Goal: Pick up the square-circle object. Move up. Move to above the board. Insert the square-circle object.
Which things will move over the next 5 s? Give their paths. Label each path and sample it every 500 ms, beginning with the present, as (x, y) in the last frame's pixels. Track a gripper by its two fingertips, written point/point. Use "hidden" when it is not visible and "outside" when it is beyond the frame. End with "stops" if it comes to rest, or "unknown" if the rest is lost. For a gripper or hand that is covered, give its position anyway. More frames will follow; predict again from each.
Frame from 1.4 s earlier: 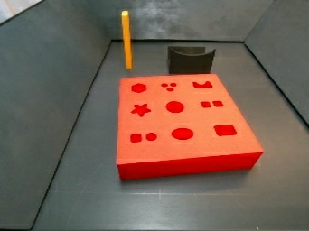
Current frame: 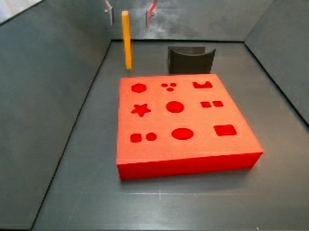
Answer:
yellow two-pronged peg: (127, 40) (129, 39) (126, 37) (123, 25) (120, 11) (117, 0) (118, 0) (126, 0) (142, 1) (145, 7) (148, 13)
gripper: (146, 27)/(116, 26) (137, 27)/(123, 26) (135, 25)/(121, 24) (136, 18)/(122, 18) outside outside outside outside outside outside outside

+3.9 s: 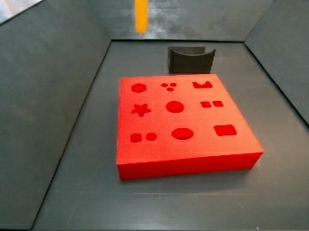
yellow two-pronged peg: (141, 0) (144, 6) (147, 12) (151, 18) (144, 41) (139, 62) (145, 81) (151, 91) (144, 94) (139, 100) (143, 115)
gripper: outside outside outside outside (151, 25)/(140, 15) (138, 50)/(135, 37) (147, 68)/(143, 55) (156, 79)/(151, 66) (140, 85)/(139, 70) (135, 86)/(135, 72) (141, 109)/(141, 94)

